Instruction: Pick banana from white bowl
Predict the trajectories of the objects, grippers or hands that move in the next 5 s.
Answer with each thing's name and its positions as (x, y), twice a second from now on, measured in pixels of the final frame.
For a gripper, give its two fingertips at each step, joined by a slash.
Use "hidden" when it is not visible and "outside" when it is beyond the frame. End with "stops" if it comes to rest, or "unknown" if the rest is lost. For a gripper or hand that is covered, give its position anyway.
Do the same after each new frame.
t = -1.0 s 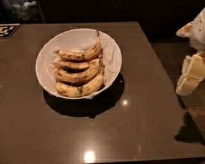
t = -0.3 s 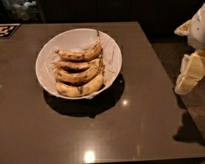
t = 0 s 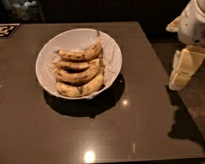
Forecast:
robot gripper: (174, 88)/(167, 29) (170, 85)/(160, 25) (156, 78)/(144, 21) (137, 70)/(123, 17) (122, 64)/(108, 15) (109, 58)/(95, 14) (95, 53)/(83, 13) (87, 50)/(78, 20) (83, 52)/(78, 27) (84, 54)/(80, 33) (85, 56)/(82, 38)

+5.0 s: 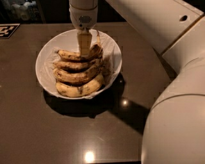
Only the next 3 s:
spotted banana: (83, 53) (83, 53) (83, 53) (82, 52) (82, 50) (85, 47) (87, 44)
robot gripper: (85, 56)/(82, 38) (86, 59)/(84, 43) (89, 61)/(86, 49) (88, 61)/(87, 51) (87, 59)/(87, 48) (92, 58)/(91, 44) (98, 57)/(96, 41)

